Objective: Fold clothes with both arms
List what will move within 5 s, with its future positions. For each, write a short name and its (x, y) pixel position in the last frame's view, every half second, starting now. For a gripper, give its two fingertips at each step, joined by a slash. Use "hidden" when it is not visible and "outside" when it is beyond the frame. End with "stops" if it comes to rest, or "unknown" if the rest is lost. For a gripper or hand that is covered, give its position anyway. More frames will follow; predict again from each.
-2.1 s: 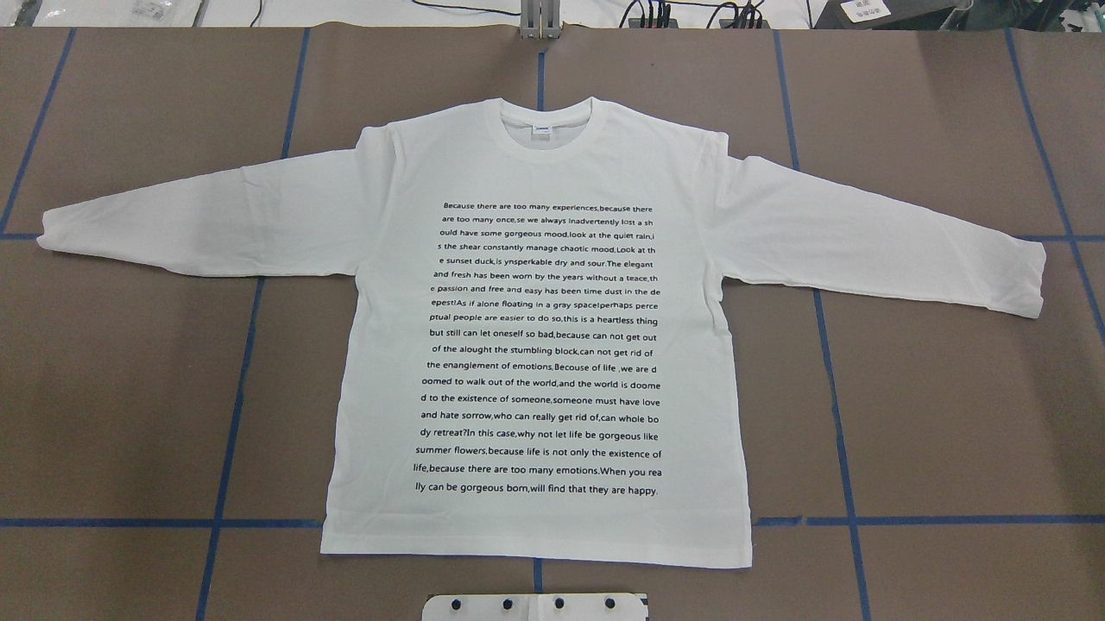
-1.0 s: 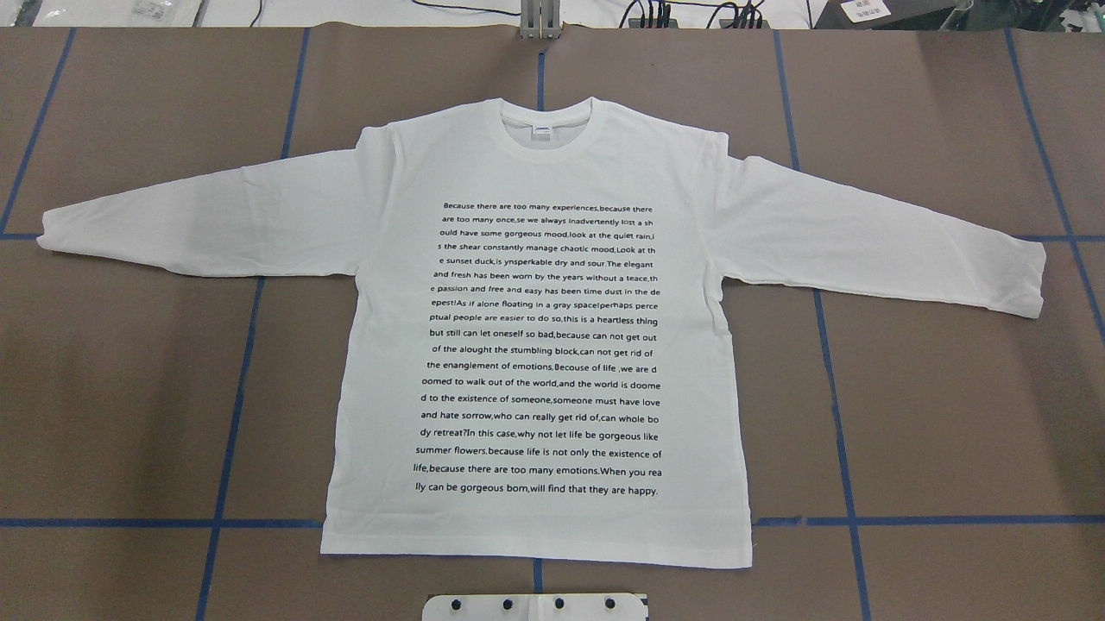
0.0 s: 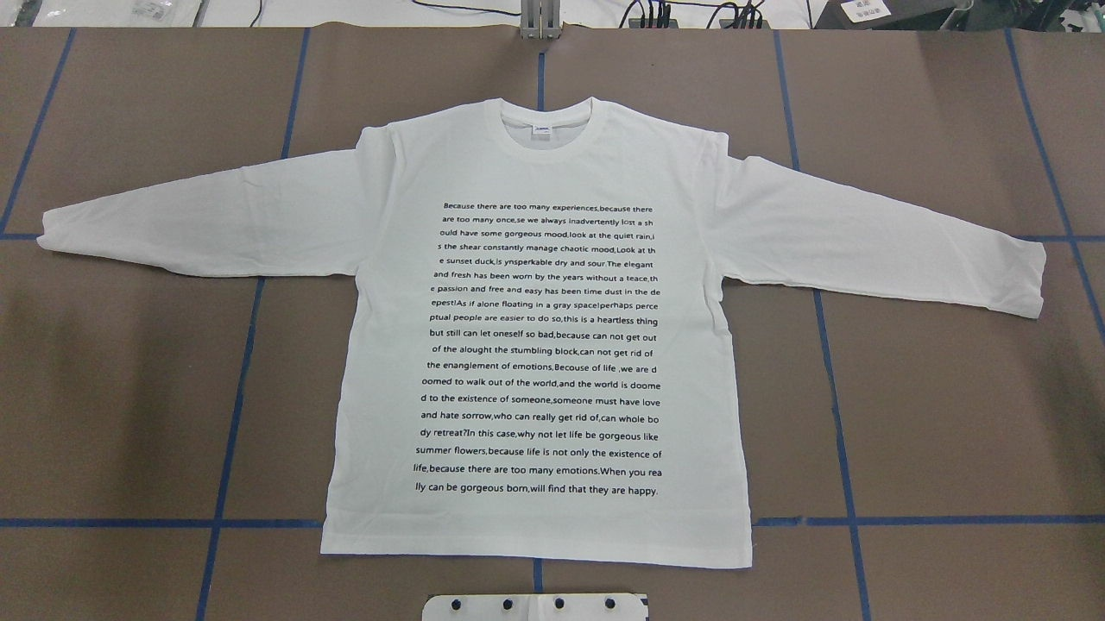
white long-sleeve printed shirt: (544, 314) (544, 314) (544, 314) (544, 314) (544, 314) (544, 314) (545, 314) (545, 314) (537, 316) (522, 318) (509, 321)
robot's right gripper: outside (1066, 254)/outside (1024, 264)/(1078, 251) (1005, 268)/(1058, 255) (1005, 267)/(1056, 254) (1013, 268)/(1048, 259) (1028, 260)/(1033, 259) (1027, 230)/(1029, 230) (946, 176)/(949, 176) (768, 155)/(771, 156) (634, 135)/(637, 135)

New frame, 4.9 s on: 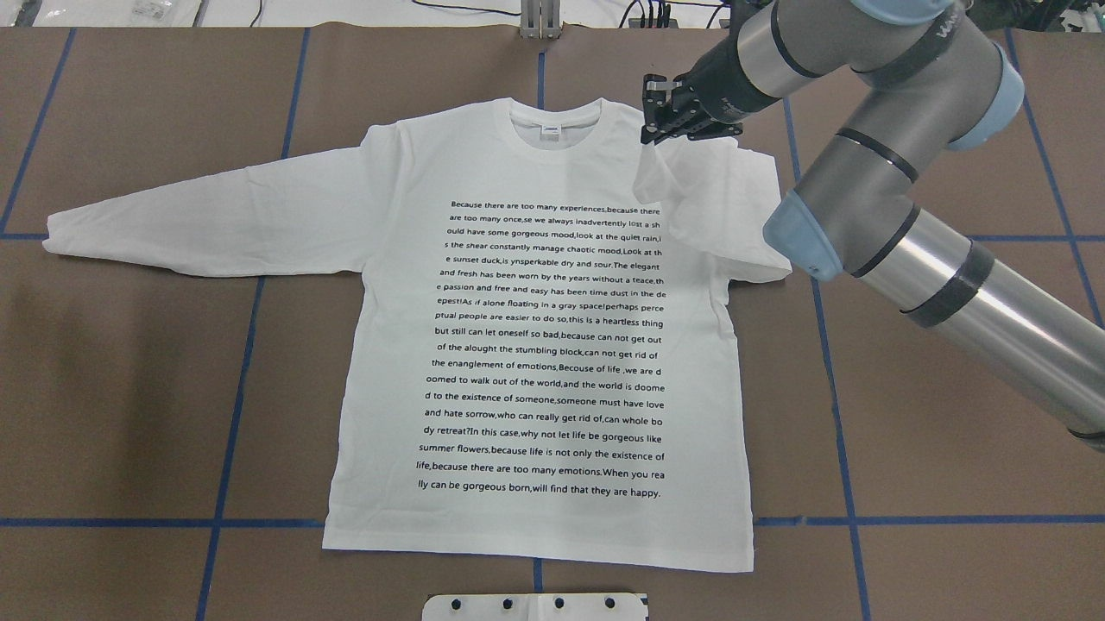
robot's left gripper: outside outside outside outside outside outside outside outside outside/(27, 212) (11, 231)/(70, 225) (17, 236)/(76, 229)
robot's right gripper: (646, 138)/(649, 139) (546, 122)/(548, 123) (485, 162)/(488, 163) (441, 191)/(444, 192) (433, 219)/(436, 219) (406, 198)/(410, 199) (364, 182)/(411, 189) (368, 183)/(437, 194) (457, 171)/(529, 182) (667, 174)/(742, 169) (815, 172)/(888, 158)

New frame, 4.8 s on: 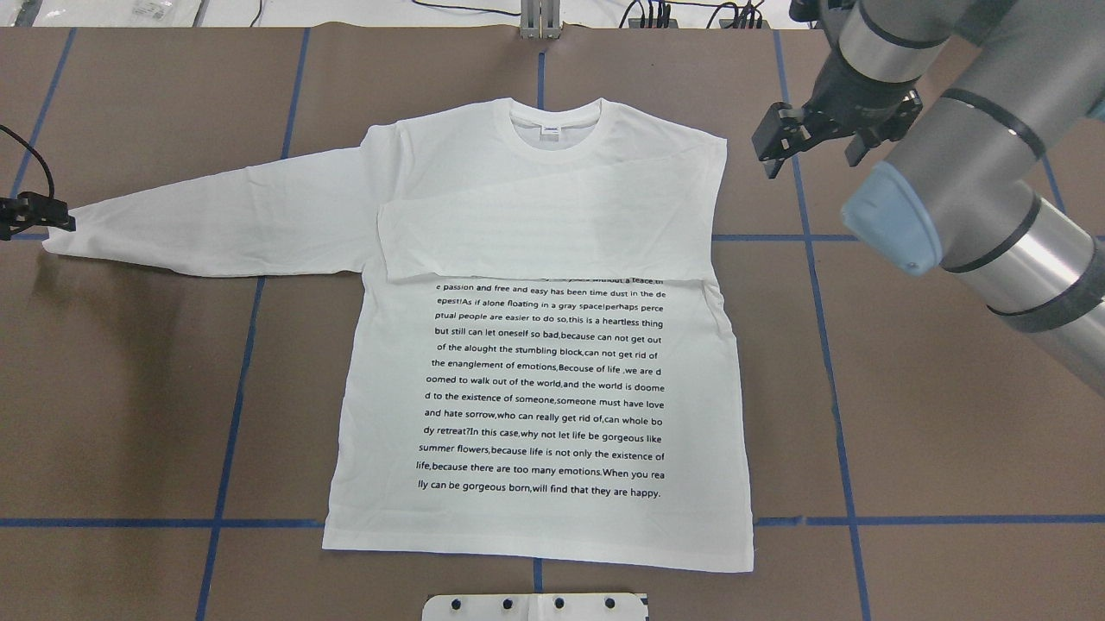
white long-sleeve printed shirt: (499, 324) (499, 324) (499, 324) (499, 324) (501, 324) (505, 325) (527, 331) (540, 337) (547, 342) stops
robot's left gripper: (13, 234)/(73, 227) (24, 240)/(84, 232) (39, 245)/(89, 239) (64, 239)/(83, 237) (87, 221)/(90, 221) (141, 172)/(144, 172) (306, 134)/(308, 133) (504, 107)/(507, 105) (622, 155)/(625, 153) (626, 194)/(629, 192) (665, 273)/(669, 270)
robot's right gripper: (773, 173)/(847, 161) (840, 171)/(913, 156) (844, 169)/(917, 155) (845, 168)/(919, 154) (861, 175)/(935, 161) (943, 217)/(1016, 198) (1016, 247)/(1086, 232) (1027, 258)/(1093, 244) (1028, 260)/(1095, 247) (1026, 258)/(1093, 246) (1020, 253)/(1086, 241)

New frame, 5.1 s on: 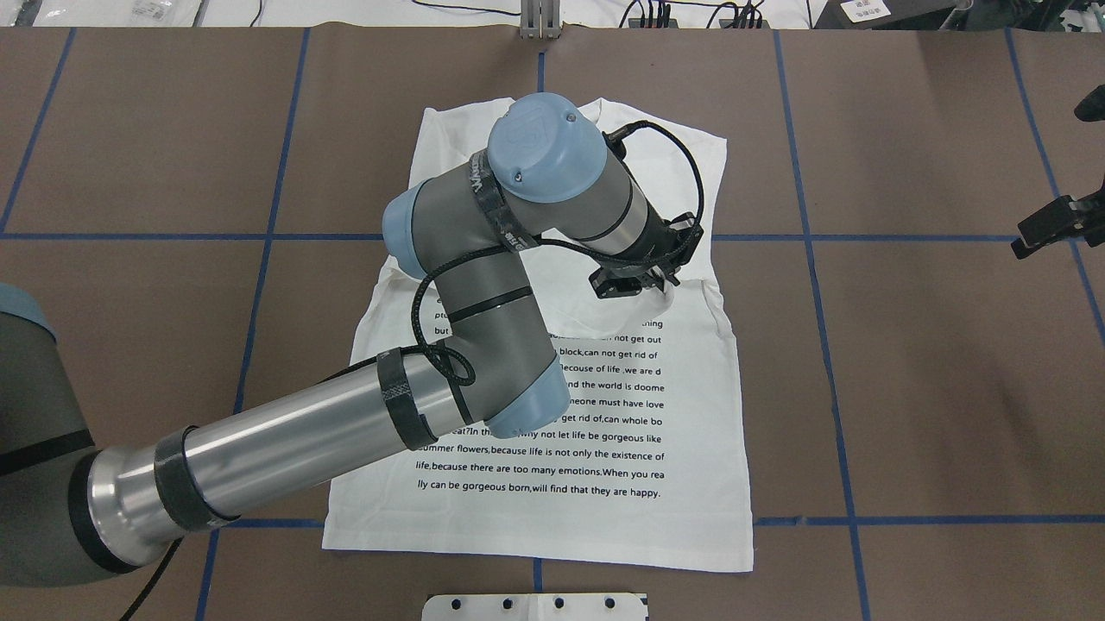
robot's left gripper: (668, 281)/(672, 278) (639, 299)/(694, 266) (542, 321)/(605, 294) (386, 351)/(456, 338) (286, 381)/(358, 375) (260, 392)/(331, 386) stops
robot's right gripper: (1019, 252)/(1085, 240) (1014, 251)/(1079, 241) (953, 248)/(1018, 248) (842, 306)/(907, 314) (753, 422)/(821, 432) (710, 526)/(779, 534) (716, 546)/(783, 554) (711, 548)/(768, 555) (714, 548)/(768, 554) (717, 546)/(769, 553) (720, 540)/(771, 547)

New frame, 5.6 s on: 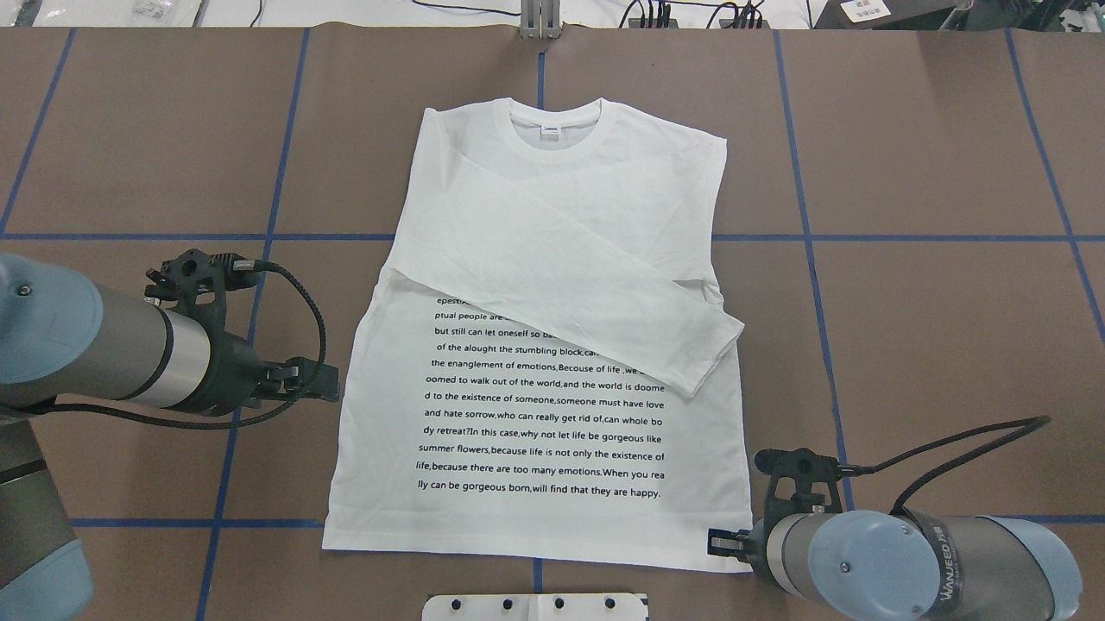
robot's left gripper: (265, 397)/(336, 392) (266, 397)/(337, 392) (269, 397)/(340, 391) (274, 396)/(345, 390) (275, 396)/(346, 390) (276, 402)/(347, 394) (307, 482)/(378, 464) (325, 535)/(387, 515) (316, 534)/(377, 519) (314, 535)/(370, 522) (327, 533)/(360, 525)
robot's right gripper: (724, 542)/(761, 547) (718, 544)/(736, 547) (719, 542)/(738, 545) (723, 540)/(745, 543) (726, 540)/(741, 542) (726, 537)/(728, 538) (719, 525)/(721, 525) (716, 522)/(718, 523) stops

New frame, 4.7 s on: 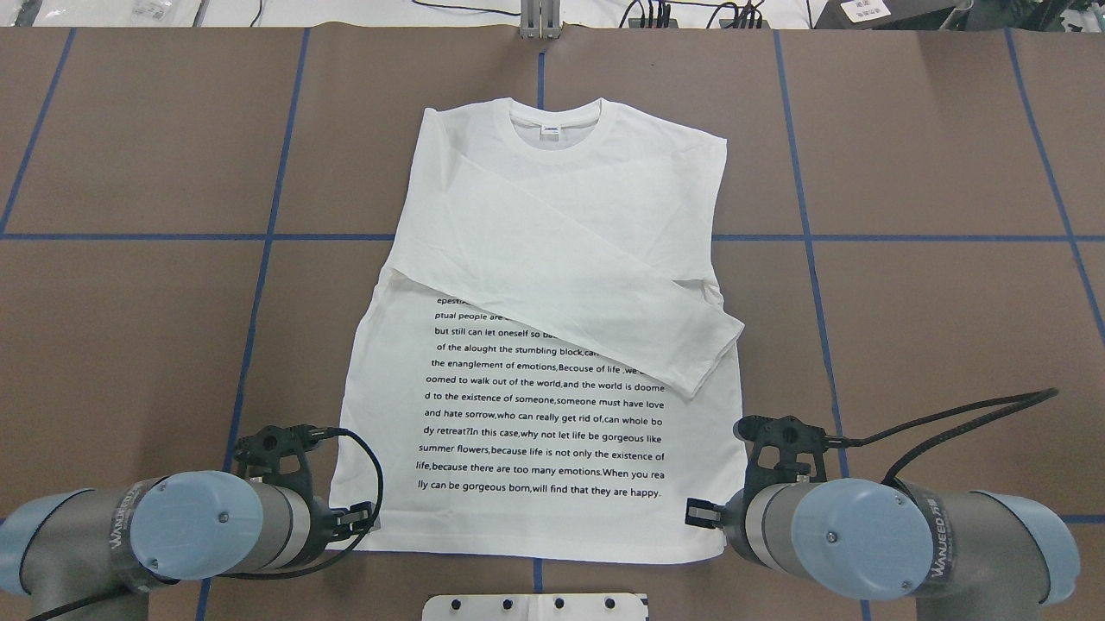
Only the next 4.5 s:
white long-sleeve printed shirt: (549, 343) (549, 343) (549, 343) (541, 353) (537, 399) (536, 426) (529, 368) (527, 310) (524, 298) (522, 294)
robot's left gripper: (315, 535)/(369, 523) (335, 531)/(354, 527) (349, 531)/(351, 530) (325, 539)/(328, 539) (312, 607)/(314, 606) outside (288, 499)/(290, 499) (294, 321)/(296, 320) (312, 238)/(314, 238) (320, 215)/(321, 215)
robot's right gripper: (717, 518)/(720, 518) (718, 515)/(720, 515) (718, 506)/(721, 506) (729, 493)/(732, 493) (771, 532)/(774, 533) (785, 536)/(788, 537) (752, 407)/(755, 407) (742, 236)/(744, 237) (713, 172)/(715, 173) (703, 173)/(705, 174)

